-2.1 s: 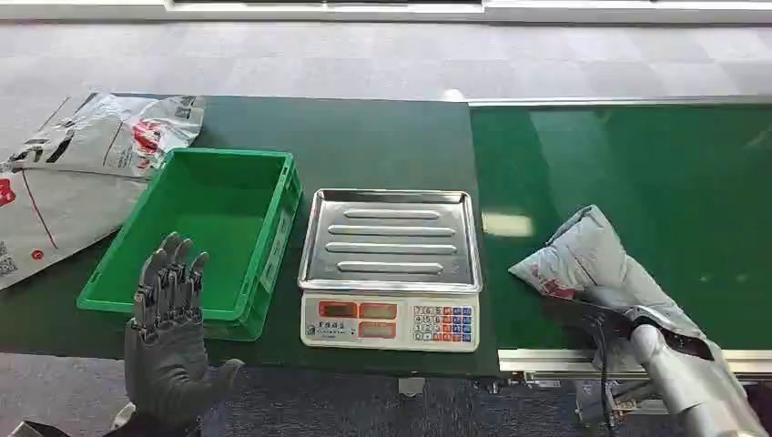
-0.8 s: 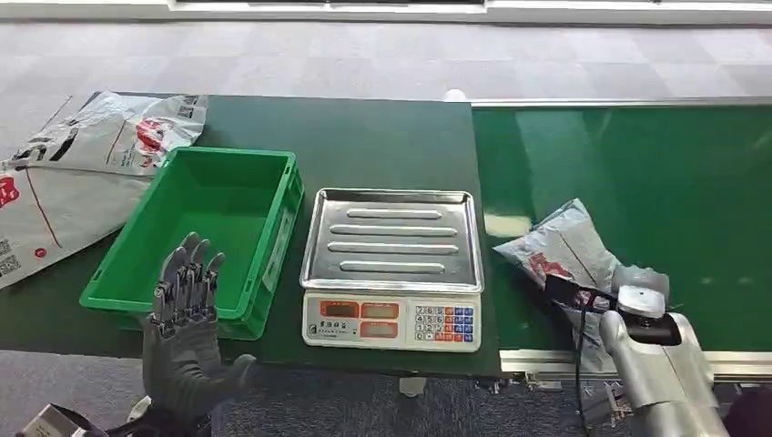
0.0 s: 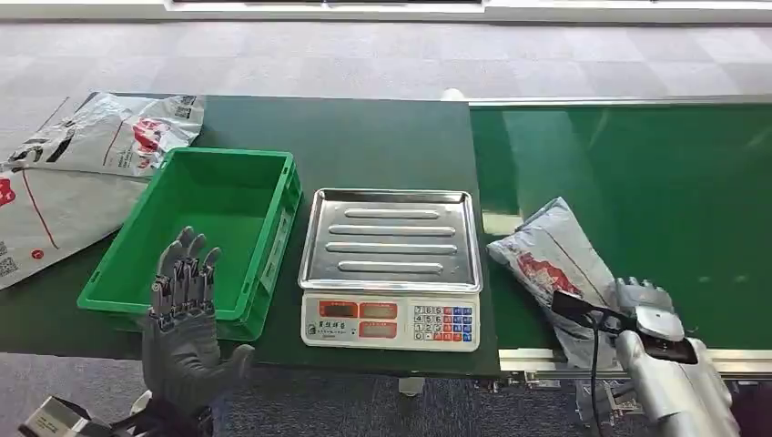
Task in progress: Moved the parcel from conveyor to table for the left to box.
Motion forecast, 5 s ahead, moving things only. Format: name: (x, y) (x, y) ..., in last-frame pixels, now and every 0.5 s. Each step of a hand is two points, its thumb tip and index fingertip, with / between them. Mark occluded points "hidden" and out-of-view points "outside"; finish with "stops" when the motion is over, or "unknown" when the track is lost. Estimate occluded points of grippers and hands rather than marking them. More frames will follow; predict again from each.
grey parcel bag with red print: (558, 275) (534, 286) (534, 286) (529, 273) (527, 272) (530, 264) (543, 228) (557, 191) (539, 192) (499, 204) (488, 204)
left robot hand: (247, 349)/(176, 244) (243, 346)/(172, 239) (241, 347)/(169, 240) (235, 349)/(161, 241) (234, 349)/(160, 241) (236, 350)/(163, 242) (245, 350)/(177, 243) (253, 349)/(190, 243) (255, 348)/(194, 243) stops
right robot hand: (596, 309)/(620, 280) (546, 321)/(551, 299) (533, 317)/(541, 298) (526, 301)/(537, 274) (523, 299)/(533, 273) (529, 289)/(539, 258) (556, 244)/(571, 192) (583, 199)/(604, 127) (544, 190)/(553, 114) (486, 208)/(482, 140) (467, 215)/(455, 152)

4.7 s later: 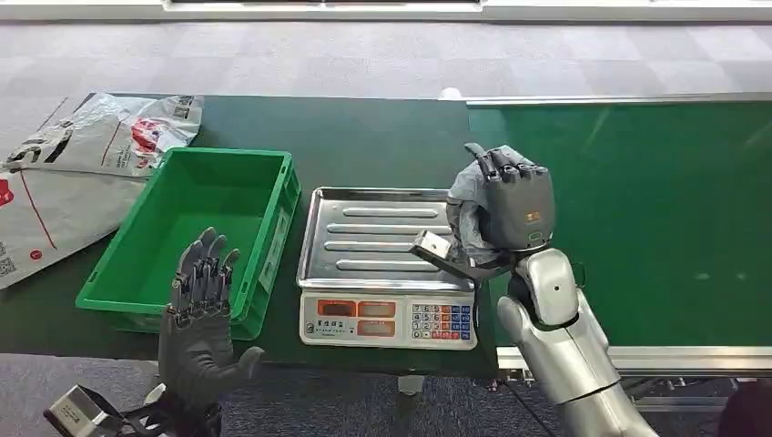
grey parcel bag with red print: (493, 205) (484, 204) (475, 203) (468, 203) (457, 203) (460, 203) (461, 203) (461, 203) (456, 200) (446, 201) (434, 204)
grey parcel bag with red print: hidden hidden (769, 211) (767, 224) (764, 234) (763, 242) (761, 248) (759, 254) (755, 259) (751, 262) (746, 265)
left robot hand: (258, 351)/(198, 244) (259, 352)/(198, 245) (259, 352)/(199, 245) (260, 353)/(200, 245) (262, 355)/(206, 247) (263, 357)/(208, 248) (263, 357)/(209, 249) (263, 357)/(210, 249) (268, 352)/(218, 243) (273, 349)/(225, 239) (279, 346)/(232, 236)
right robot hand: (475, 211)/(468, 146) (462, 217)/(447, 155) (449, 223)/(428, 164) (438, 227)/(413, 172) (418, 229)/(389, 177) (424, 226)/(396, 174) (425, 226)/(399, 174) (425, 226)/(399, 174) (417, 224)/(391, 175) (403, 232)/(375, 187) (385, 246)/(353, 207)

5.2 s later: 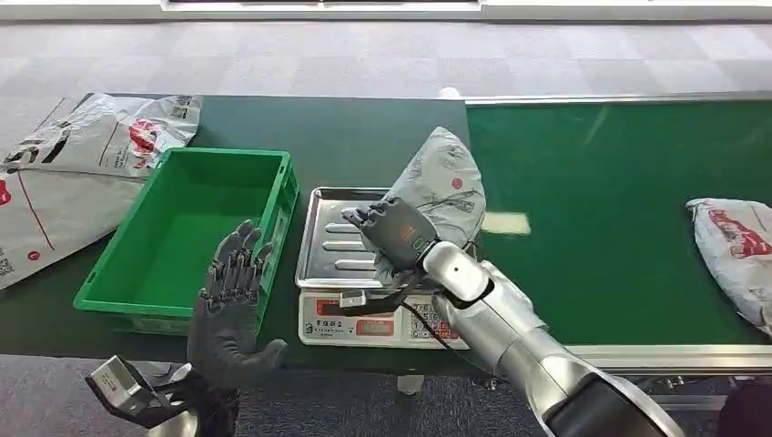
grey parcel bag with red print: (429, 205) (413, 213) (396, 221) (394, 221) (367, 218) (372, 225) (378, 229) (388, 246) stops
grey parcel bag with red print: (744, 266) (737, 267) (730, 268) (723, 268) (715, 268) (707, 268) (700, 268) (692, 269) (684, 270) (676, 270) (667, 270)
left robot hand: (281, 345)/(235, 235) (282, 341)/(234, 232) (283, 337)/(233, 228) (281, 339)/(229, 231) (282, 345)/(231, 236) (283, 346)/(233, 239) (283, 346)/(233, 239) (281, 351)/(229, 243) (278, 349)/(223, 243) (273, 351)/(217, 244) (265, 356)/(206, 249)
right robot hand: (378, 251)/(345, 215) (362, 264)/(330, 234) (346, 277)/(316, 254) (343, 257)/(303, 215) (389, 205)/(379, 112) (419, 180)/(422, 70) (427, 182)/(432, 81) (443, 208)/(458, 175) (443, 218)/(460, 191) (439, 214)/(448, 182) (429, 203)/(421, 161)

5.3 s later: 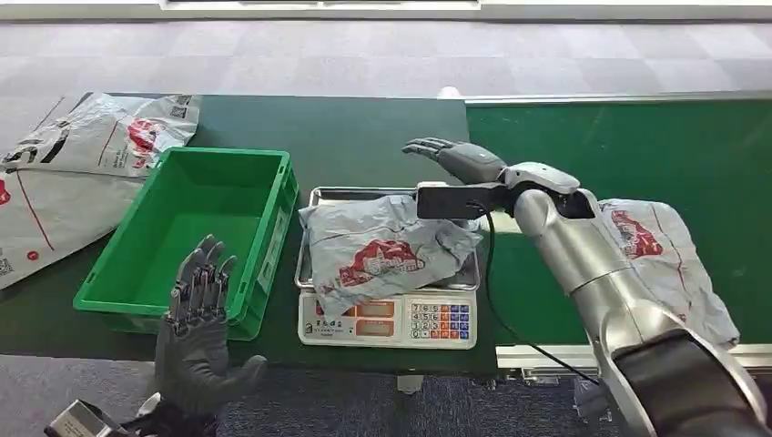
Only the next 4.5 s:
grey parcel bag with red print: (384, 249) (384, 248) (384, 247) (390, 242) (400, 238) (412, 240) (412, 236) (383, 219) (314, 210) (217, 205)
grey parcel bag with red print: (662, 270) (653, 271) (643, 272) (631, 274) (621, 275) (611, 275) (601, 275) (590, 274) (580, 274) (570, 273)
left robot hand: (261, 360)/(199, 251) (263, 346)/(197, 247) (279, 316)/(218, 227) (330, 260)/(317, 184) (360, 257)/(383, 203) (386, 254)/(410, 222) (383, 253)/(399, 233) (358, 236)/(372, 204) (293, 223)/(297, 186) (202, 212)/(188, 176)
right robot hand: (423, 197)/(404, 148) (417, 186)/(400, 116) (419, 184)/(432, 86) (449, 196)/(560, 78) (471, 175)/(616, 92) (491, 166)/(643, 90) (502, 167)/(657, 95) (515, 176)/(676, 107) (516, 180)/(676, 110) (510, 181)/(664, 107)

